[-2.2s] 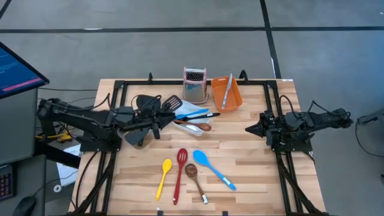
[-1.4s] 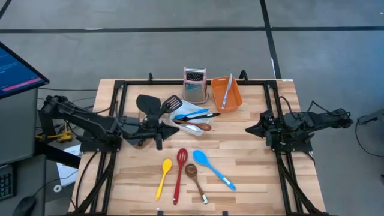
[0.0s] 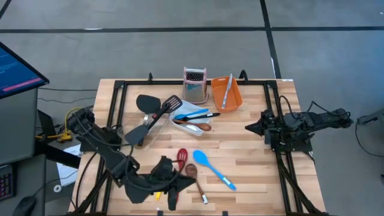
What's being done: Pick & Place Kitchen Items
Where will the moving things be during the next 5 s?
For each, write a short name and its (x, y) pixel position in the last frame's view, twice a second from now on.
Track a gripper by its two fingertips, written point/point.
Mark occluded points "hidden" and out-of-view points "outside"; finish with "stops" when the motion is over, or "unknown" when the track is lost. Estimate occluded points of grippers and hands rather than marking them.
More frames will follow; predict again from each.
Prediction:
yellow spoon: (164, 177) (164, 177) (164, 177) (164, 177) (164, 177) (163, 177) (162, 176) (160, 177) (160, 175) (171, 154) (185, 115)
robot's left gripper: (197, 178)/(197, 178) (166, 187)/(166, 187) (160, 178)/(161, 178) (159, 173)/(164, 174) (160, 172)/(165, 173) (161, 170)/(165, 171) (162, 170)/(163, 170) (161, 174)/(161, 174) (163, 174)/(163, 174) (175, 150)/(175, 150) (187, 114)/(187, 114)

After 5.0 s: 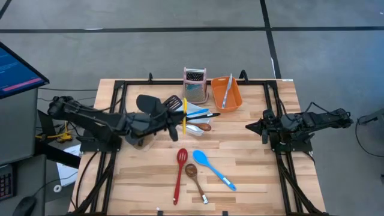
yellow spoon: (185, 115) (188, 115) (190, 116) (192, 116) stops
robot's left gripper: (187, 114)/(187, 114) (191, 106)/(191, 107) (195, 107)/(195, 107) (198, 114)/(198, 114) (197, 113)/(197, 113) (196, 112)/(197, 114) (197, 108)/(199, 112) (193, 90)/(195, 93) (188, 100)/(188, 101) (188, 118)/(188, 118) (194, 137)/(194, 138)
robot's right gripper: (245, 126)/(245, 126) (246, 122)/(246, 122) (248, 114)/(248, 114) (248, 114)/(248, 114) (248, 114)/(248, 114) (248, 114)/(248, 114) (248, 114)/(248, 114) (248, 114)/(248, 114) (248, 114)/(248, 114) (247, 121)/(247, 121) (247, 121)/(247, 121)

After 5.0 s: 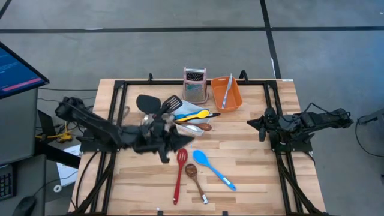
robot's left gripper: (194, 137)/(194, 138) (202, 170)/(202, 170) (198, 164)/(198, 164) (186, 163)/(186, 163) (183, 165)/(183, 165) (197, 175)/(197, 175) (219, 161)/(219, 161) (243, 174)/(243, 174) (197, 170)/(197, 170) (178, 178)/(178, 178) (179, 173)/(181, 173)

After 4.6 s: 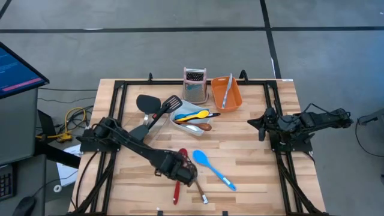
red slotted spoon: (179, 172) (179, 172) (179, 172) (179, 172) (179, 172) (178, 173) (181, 162) (186, 147) (191, 130) (191, 108) (190, 110)
robot's left gripper: (179, 175)/(179, 175) (179, 173)/(181, 173) (179, 167)/(184, 168) (178, 167)/(183, 168) (178, 167)/(182, 168) (180, 168)/(181, 168) (183, 168)/(184, 168) (189, 147)/(189, 147) (197, 124)/(198, 124) (201, 102)/(201, 103) (200, 106)/(200, 107)
robot's right gripper: (247, 121)/(247, 121) (247, 120)/(247, 120) (247, 120)/(247, 120) (247, 120)/(247, 120) (247, 120)/(247, 120) (247, 120)/(247, 120) (247, 120)/(247, 120) (247, 120)/(247, 120) (247, 120)/(247, 120) (247, 119)/(247, 119) (250, 113)/(250, 113)

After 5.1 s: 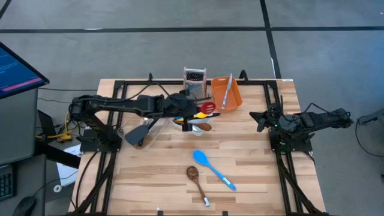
robot's left gripper: (201, 109)/(201, 109) (196, 115)/(197, 115) (194, 114)/(194, 114) (194, 111)/(194, 115) (197, 105)/(198, 112) (191, 103)/(191, 106) (190, 113)/(190, 114) (190, 123)/(190, 123) (185, 133)/(185, 133) (189, 137)/(189, 137) (188, 137)/(188, 137)
robot's right gripper: (250, 112)/(250, 112) (251, 110)/(251, 110) (251, 109)/(251, 109) (251, 109)/(251, 109) (251, 109)/(251, 109) (251, 109)/(251, 109) (251, 109)/(251, 109) (251, 109)/(251, 109) (249, 111)/(249, 111) (248, 112)/(248, 112) (242, 111)/(242, 111)

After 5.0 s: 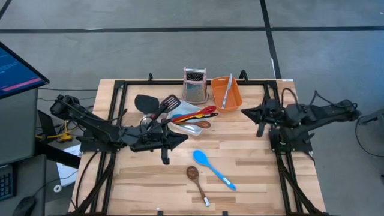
robot's left gripper: (188, 137)/(188, 137) (174, 129)/(174, 129) (161, 124)/(161, 124) stops
robot's right gripper: (242, 111)/(242, 111) (230, 124)/(230, 124) (222, 141)/(222, 141) (219, 154)/(219, 154) (213, 164)/(213, 164) (213, 174)/(213, 174) (216, 172)/(218, 171) (213, 174)/(218, 169) stops

